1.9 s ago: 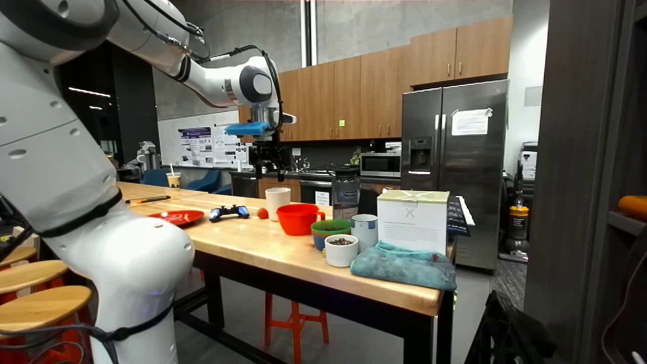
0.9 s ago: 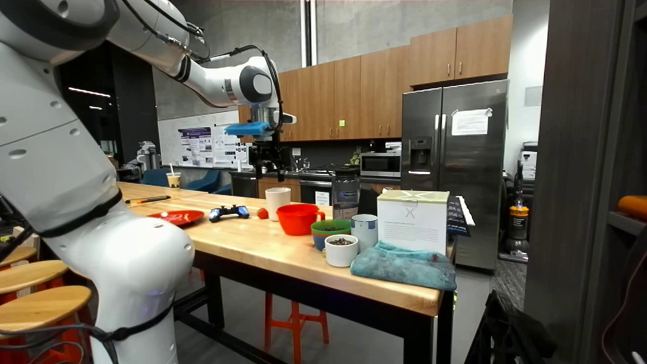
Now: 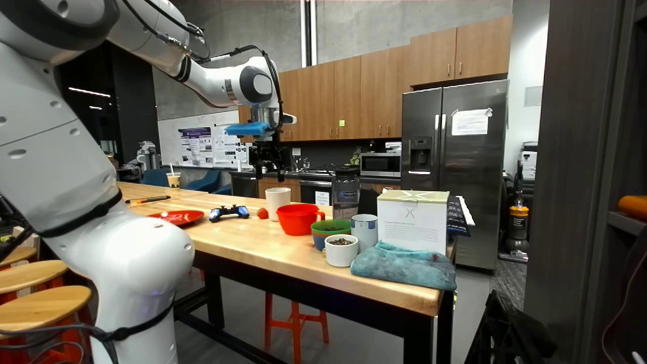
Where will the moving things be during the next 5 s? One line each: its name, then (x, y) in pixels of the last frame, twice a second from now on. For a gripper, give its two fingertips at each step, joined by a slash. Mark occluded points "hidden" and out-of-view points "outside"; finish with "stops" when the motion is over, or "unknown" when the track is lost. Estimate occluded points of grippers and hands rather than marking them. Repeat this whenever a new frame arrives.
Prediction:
gripper: (281, 183)/(261, 181) (279, 181)/(259, 179) (273, 176)/(251, 175) (258, 177)/(235, 175) (238, 185)/(213, 181) (235, 192)/(209, 188) (235, 198)/(210, 195) (235, 196)/(210, 193) (235, 196)/(210, 193) (239, 204)/(214, 202) (251, 206)/(228, 208)

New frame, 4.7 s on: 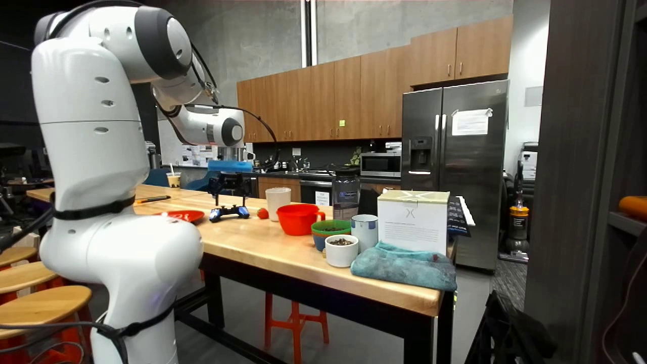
gripper: (243, 206)/(219, 206) (253, 204)/(231, 208) (260, 202)/(238, 207) (263, 201)/(242, 207) (263, 202)/(242, 209) (265, 200)/(245, 207) (272, 198)/(252, 207) (266, 194)/(246, 202) (259, 183)/(239, 191) (259, 185)/(239, 193) (259, 198)/(238, 205)

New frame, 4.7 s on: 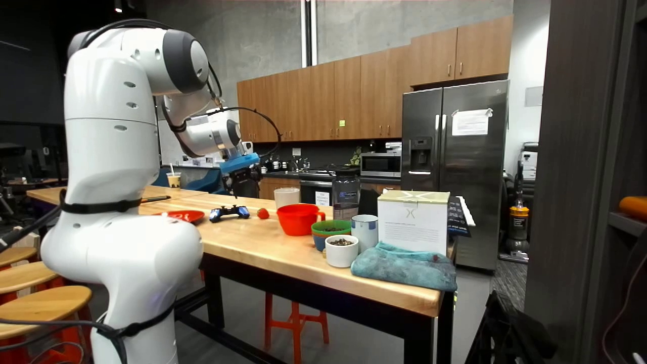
gripper: (259, 190)/(238, 198) (259, 207)/(239, 214) (267, 208)/(248, 218) (279, 188)/(262, 200) (277, 190)/(260, 203) (275, 198)/(258, 210) (272, 207)/(253, 217) (269, 208)/(250, 217) (263, 210)/(243, 217) (267, 205)/(249, 214) (273, 200)/(256, 210)

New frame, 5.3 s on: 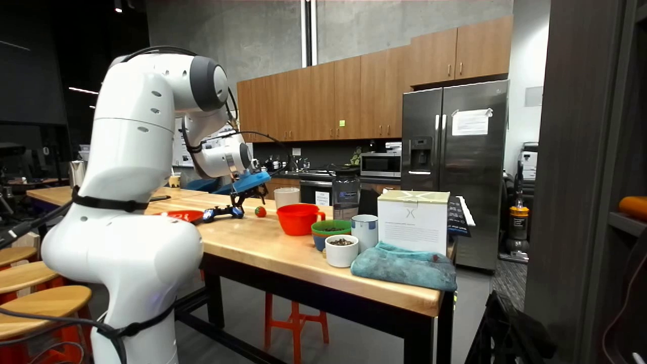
red toy strawberry: (261, 212) (260, 212) (258, 212) (254, 213) (254, 210) (262, 196) (275, 181) (283, 170) (279, 169) (275, 167) (250, 175)
gripper: (264, 204)/(245, 212) (263, 206)/(244, 214) (264, 210)/(245, 218) (260, 213)/(250, 217) (260, 213)/(250, 217) (267, 196)/(258, 200) (281, 178)/(273, 184) (295, 168)/(287, 176) (297, 164)/(289, 172) (283, 166)/(275, 173) (258, 175)/(248, 179)

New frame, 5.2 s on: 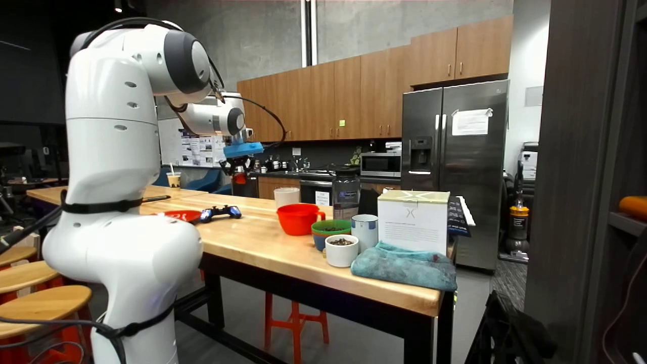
red toy strawberry: (240, 179) (222, 185) (204, 190) (191, 192) (179, 193) (178, 199) (178, 205) (178, 212) (175, 215) (158, 215) (152, 215)
gripper: (246, 181)/(236, 183) (226, 188)/(214, 189) (208, 194)/(197, 194) (197, 196)/(186, 196) (184, 196)/(174, 197) (182, 199)/(171, 199) (183, 208)/(172, 209) (183, 215)/(172, 216) (189, 213)/(172, 214) (215, 201)/(195, 206) (253, 188)/(235, 197)

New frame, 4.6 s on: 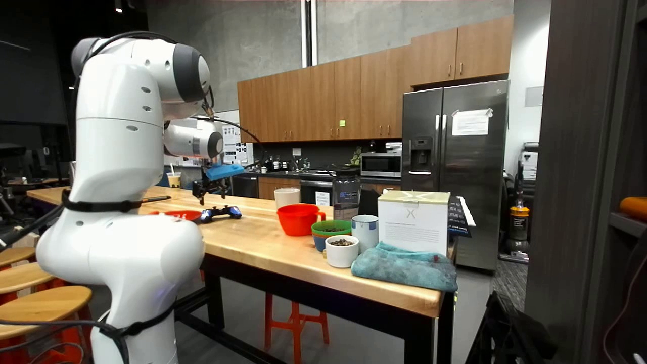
gripper: (223, 198)/(204, 204) (257, 187)/(238, 197) (263, 187)/(243, 195) (268, 187)/(246, 195) (267, 192)/(245, 199) (265, 197)/(242, 203) (265, 197)/(242, 203) (265, 197)/(242, 203) (264, 197)/(241, 203) (258, 197)/(235, 202) (249, 196)/(228, 201)

